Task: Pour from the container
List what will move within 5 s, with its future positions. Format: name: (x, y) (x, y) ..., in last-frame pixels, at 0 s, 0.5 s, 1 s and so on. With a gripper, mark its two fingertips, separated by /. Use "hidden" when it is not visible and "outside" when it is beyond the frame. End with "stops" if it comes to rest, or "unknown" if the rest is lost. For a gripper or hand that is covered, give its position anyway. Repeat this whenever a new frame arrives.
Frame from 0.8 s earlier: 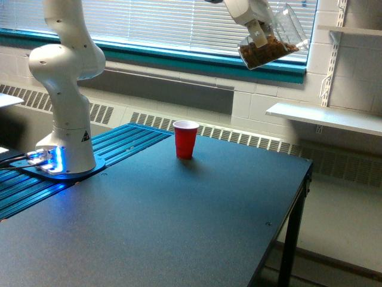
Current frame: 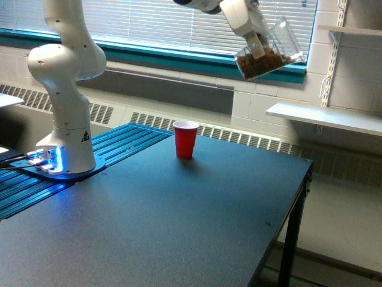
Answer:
clear plastic container: (269, 51) (259, 58) (249, 64) (237, 69) (223, 71) (210, 74) (198, 77) (193, 79) (189, 81) (185, 87) (182, 92)
brown almonds: (260, 63) (251, 69) (242, 75) (230, 78) (217, 81) (205, 83) (194, 86) (189, 87) (185, 89) (180, 94) (176, 98)
gripper: (263, 58)/(264, 58) (257, 68)/(258, 68) (246, 73)/(246, 73) (233, 75)/(233, 75) (220, 77)/(219, 77) (205, 80)/(204, 81) (195, 82)/(194, 82) (191, 82)/(190, 83) (188, 84)/(187, 85) (184, 90)/(182, 90) (181, 94)/(180, 94)

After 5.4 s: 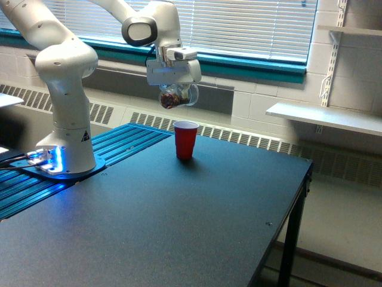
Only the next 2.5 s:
clear plastic container: (179, 95) (175, 98) (173, 101) (174, 104) (176, 106) (179, 108)
brown almonds: (173, 100) (169, 104) (167, 108) (167, 117) (168, 134) (170, 151)
gripper: (178, 98)/(176, 98) (174, 101)/(172, 101) (173, 104)/(171, 104) (171, 109)/(169, 108) (171, 112)/(169, 111) (177, 111)/(175, 111)

